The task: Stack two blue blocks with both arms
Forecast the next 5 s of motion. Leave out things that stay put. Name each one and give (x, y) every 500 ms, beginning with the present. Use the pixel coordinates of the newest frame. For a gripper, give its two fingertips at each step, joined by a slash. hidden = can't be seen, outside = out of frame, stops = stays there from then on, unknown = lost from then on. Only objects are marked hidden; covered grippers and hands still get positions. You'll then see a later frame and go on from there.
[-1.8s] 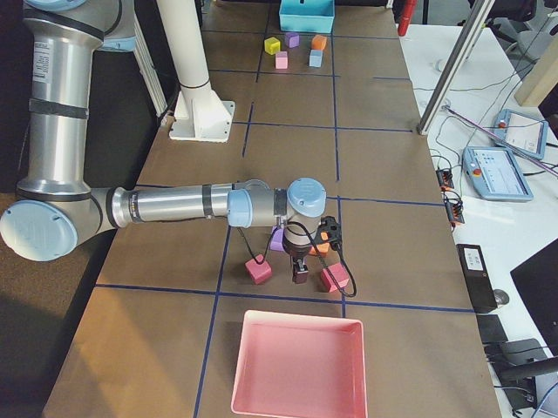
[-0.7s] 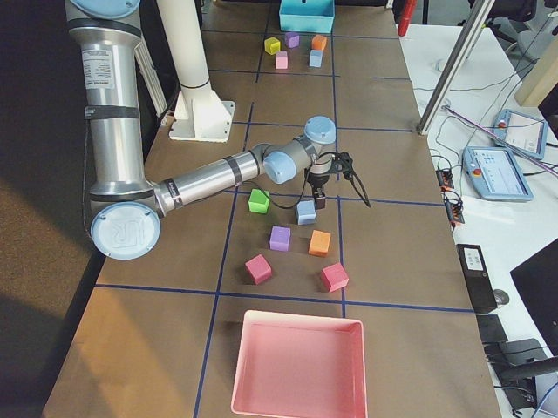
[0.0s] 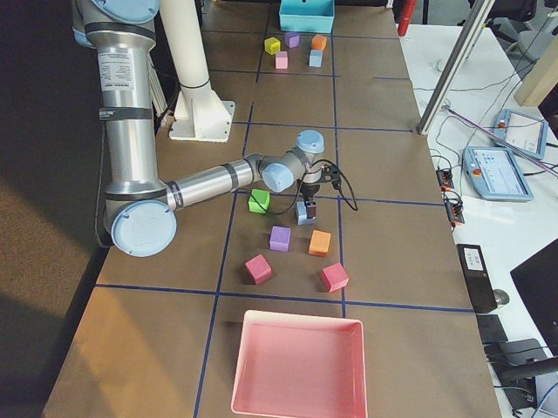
light blue block: (305, 212) (310, 191) (315, 169) (321, 147) (318, 132) (316, 121) stops
left gripper: (310, 218)/(307, 208) (314, 196)/(312, 187) (317, 175)/(317, 166) (320, 153)/(321, 145) (317, 138)/(319, 130) (314, 127)/(316, 119) (315, 128)/(317, 120) (330, 133)/(333, 125) (346, 137)/(348, 130) (349, 198)/(345, 190) (346, 249)/(338, 239)

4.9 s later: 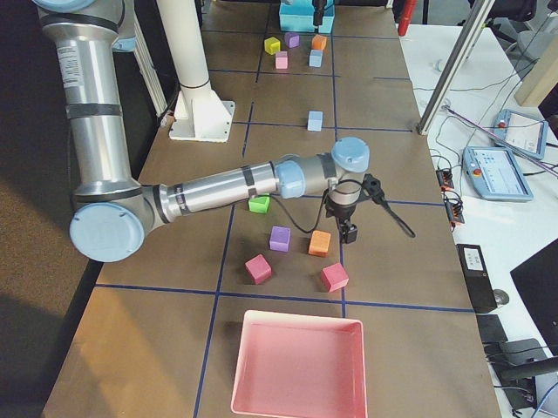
light blue block: (316, 58) (316, 59) (316, 59) (318, 67) (322, 83) (324, 97) (318, 109) stops
left gripper: (350, 243)/(343, 233) (334, 263)/(327, 253) (318, 283)/(311, 272) (309, 294)/(302, 281) (309, 294)/(302, 282) (308, 294)/(302, 282) (308, 294)/(302, 283) (308, 295)/(302, 283) stops
right gripper: (316, 32)/(317, 27) (314, 45)/(317, 39) (313, 58)/(316, 51) (314, 73)/(318, 65) (319, 89)/(322, 81) (320, 103)/(323, 95) (315, 115)/(318, 106) (314, 114)/(317, 106) (319, 97)/(321, 90) (323, 80)/(325, 73) outside

